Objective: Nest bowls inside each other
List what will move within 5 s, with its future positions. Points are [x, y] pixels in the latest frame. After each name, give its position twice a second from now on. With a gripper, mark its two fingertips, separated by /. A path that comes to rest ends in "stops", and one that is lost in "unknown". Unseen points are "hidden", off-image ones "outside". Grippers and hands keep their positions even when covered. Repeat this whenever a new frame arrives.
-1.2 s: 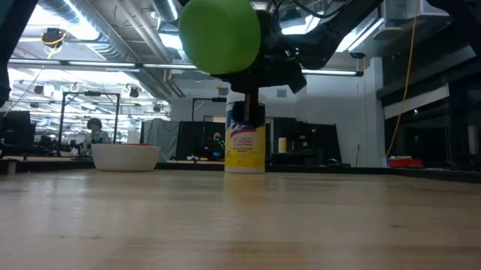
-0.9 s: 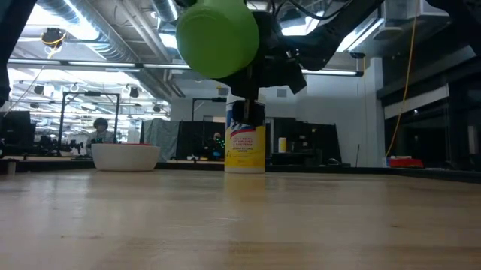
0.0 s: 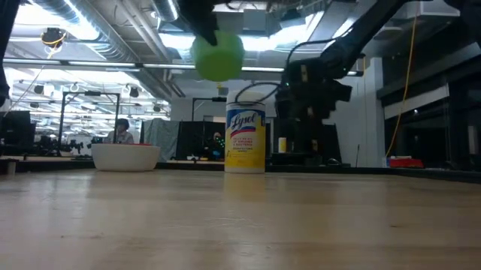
green bowl: [217, 56] [159, 76] [129, 126] [127, 131] [126, 137] [125, 141] [126, 144] [127, 146] [131, 150] stops
robot's left gripper: [212, 44]/[212, 44] [171, 71]/[171, 71] [143, 123]/[143, 123] [132, 135]/[132, 135] [134, 138]/[134, 138] [142, 137]/[143, 136] [140, 134]/[145, 133] [143, 136]/[144, 136] [143, 130]/[146, 130] [181, 103]/[185, 97] outside
robot's right gripper: [290, 114]/[293, 134] [293, 104]/[296, 127] [281, 72]/[284, 96] [263, 59]/[265, 81] [256, 49]/[257, 71] [255, 47]/[257, 71] [256, 44]/[257, 67] [256, 42]/[257, 65] [256, 42]/[257, 65] [253, 34]/[252, 56] outside

